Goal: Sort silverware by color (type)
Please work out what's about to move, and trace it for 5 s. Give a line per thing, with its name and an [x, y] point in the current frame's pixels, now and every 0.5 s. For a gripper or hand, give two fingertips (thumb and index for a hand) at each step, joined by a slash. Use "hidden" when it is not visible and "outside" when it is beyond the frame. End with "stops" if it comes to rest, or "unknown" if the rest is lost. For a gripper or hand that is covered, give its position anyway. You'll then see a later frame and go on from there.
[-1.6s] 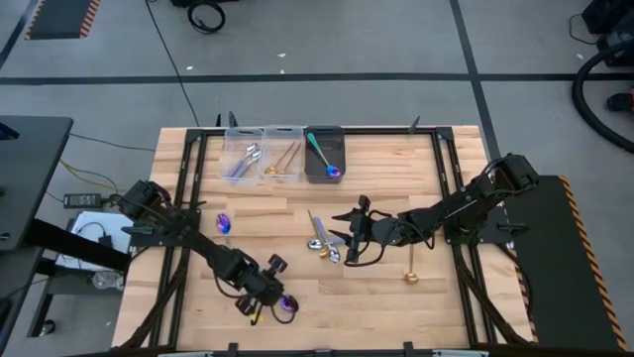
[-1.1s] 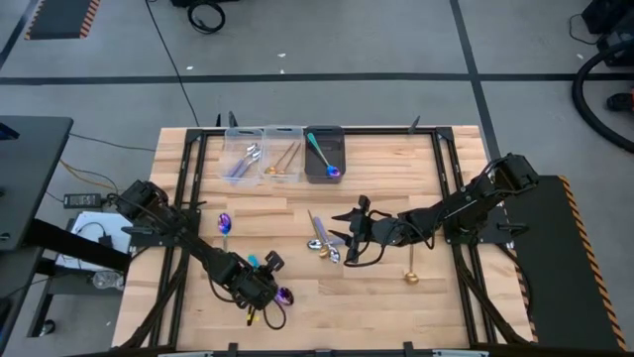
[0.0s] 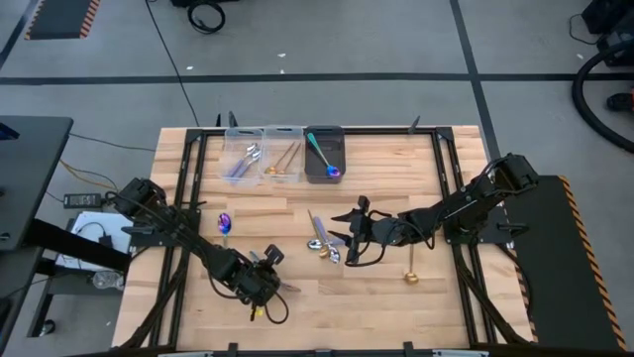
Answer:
iridescent spoon with teal handle: [275, 273] [276, 269] [276, 266] [280, 262] [284, 259] [286, 257] [294, 242] [305, 207] [316, 169] [321, 156] [322, 156]
robot's left gripper: [275, 274]/[274, 275] [275, 270]/[275, 270] [277, 267]/[277, 267] [279, 263]/[279, 263] [283, 260]/[283, 260] [286, 258]/[286, 259] [285, 247]/[285, 252] [278, 229]/[279, 234] [286, 228]/[287, 233] [281, 223]/[282, 228] [275, 219]/[275, 224]
robot's right gripper: [328, 231]/[331, 219] [327, 237]/[329, 224] [323, 257]/[324, 244] [309, 277]/[309, 264] [304, 273]/[303, 262] [306, 267]/[306, 266] [312, 257]/[312, 257] [323, 225]/[323, 225] [327, 187]/[327, 186] [332, 168]/[333, 167] [335, 168]/[335, 167]

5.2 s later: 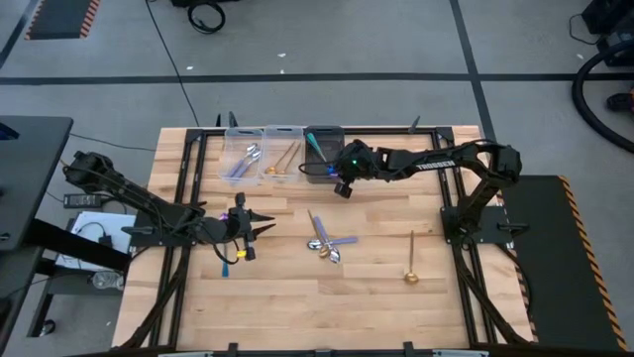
robot's right gripper: [333, 169]/[334, 166] [331, 171]/[333, 165] [327, 187]/[329, 182] [333, 213]/[336, 207] [337, 228]/[339, 222] [331, 248]/[331, 242] [327, 256]/[327, 250] [324, 258]/[324, 252] [323, 265]/[321, 255] [324, 267]/[320, 256] [323, 257]/[321, 250]

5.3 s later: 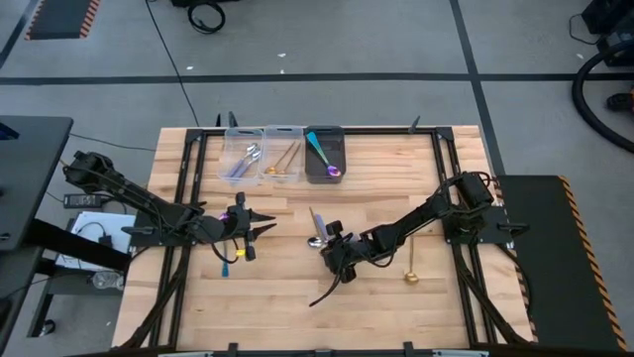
small gold spoon: [319, 232] [319, 230] [317, 227] [307, 225] [298, 226] [293, 227] [291, 226] [291, 223] [293, 226] [294, 224] [294, 219]
robot's left gripper: [275, 218]/[277, 224] [277, 221]/[278, 226] [278, 222]/[279, 228] [279, 219]/[280, 233] [291, 210]/[292, 222] [292, 211]/[292, 220] [292, 213]/[292, 215] [292, 211]/[292, 213] [295, 210]/[295, 211] [299, 209]/[299, 211] [301, 203]/[301, 205]
robot's right gripper: [323, 255]/[322, 251] [322, 251]/[321, 249] [319, 243]/[319, 242] [308, 240]/[307, 239] [298, 242]/[298, 241] [293, 240]/[293, 239] [290, 240]/[290, 236] [305, 246]/[304, 230] [309, 234]/[309, 219] [298, 230]/[297, 214] [292, 226]/[291, 214]

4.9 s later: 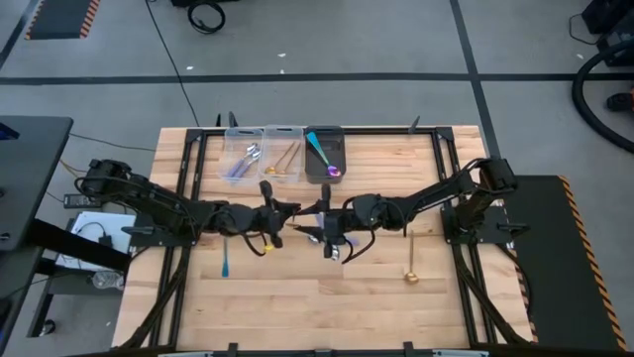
small gold spoon: [294, 220] [294, 215] [293, 210] [293, 212] [291, 194] [285, 174] [269, 168] [275, 165] [279, 164] stops
human hand: outside outside outside outside outside outside outside [319, 355]/[317, 349] [304, 355]/[298, 348] [299, 355]/[291, 347] [298, 355]/[290, 345]
robot's left gripper: [300, 205]/[301, 207] [302, 204]/[302, 206] [301, 201]/[302, 204] [288, 201]/[291, 212] [268, 218]/[270, 229] [268, 218]/[269, 229] [268, 217]/[270, 227] [259, 217]/[261, 227] [256, 210]/[258, 220] stops
robot's right gripper: [293, 229]/[292, 215] [290, 216]/[290, 210] [290, 211]/[290, 210] [291, 212]/[291, 211] [291, 197]/[290, 196] [287, 174]/[287, 173] [269, 166]/[269, 165] [277, 157]/[277, 156] [277, 158]/[276, 157] [276, 155]/[276, 154] [282, 159]/[279, 156]

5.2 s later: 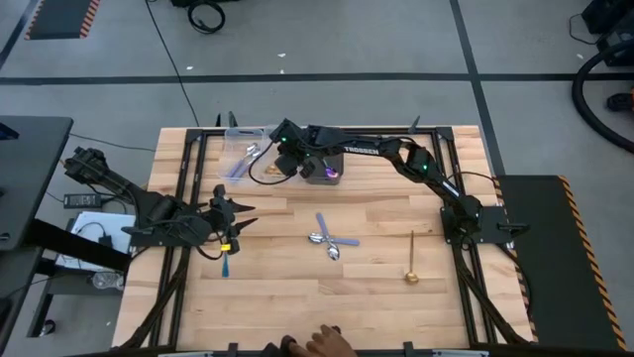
robot's right gripper: [283, 159]/[279, 155] [281, 154]/[278, 147] [275, 180]/[274, 172] [293, 221]/[291, 214] [302, 245]/[300, 237] [321, 246]/[319, 239] [340, 242]/[340, 235] [337, 244]/[337, 233] [340, 245]/[340, 235] stops

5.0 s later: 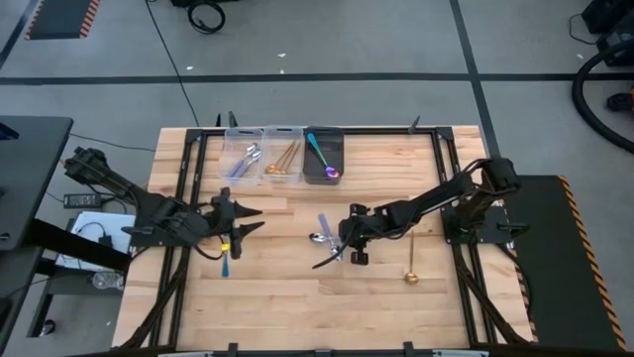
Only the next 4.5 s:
silver spoon with lavender handle: [334, 239] [331, 228] [322, 218] [314, 207] [309, 204] [310, 212] [310, 218] [310, 218] [309, 218] [300, 214]
robot's left gripper: [262, 212]/[264, 222] [282, 217]/[284, 227] [302, 215]/[304, 225] [306, 225]/[308, 235] [305, 218]/[308, 227] [320, 216]/[322, 227] [321, 216]/[323, 227] [322, 216]/[323, 222] [322, 217]/[323, 223] [314, 217]/[315, 223]
robot's right gripper: [342, 241]/[343, 238] [339, 232]/[339, 229] [332, 221]/[333, 218] [326, 204]/[327, 201] [309, 209]/[309, 205] [308, 218]/[307, 214] [308, 221]/[308, 216] [308, 220]/[307, 215] [309, 224]/[308, 212] [324, 220]/[323, 204]

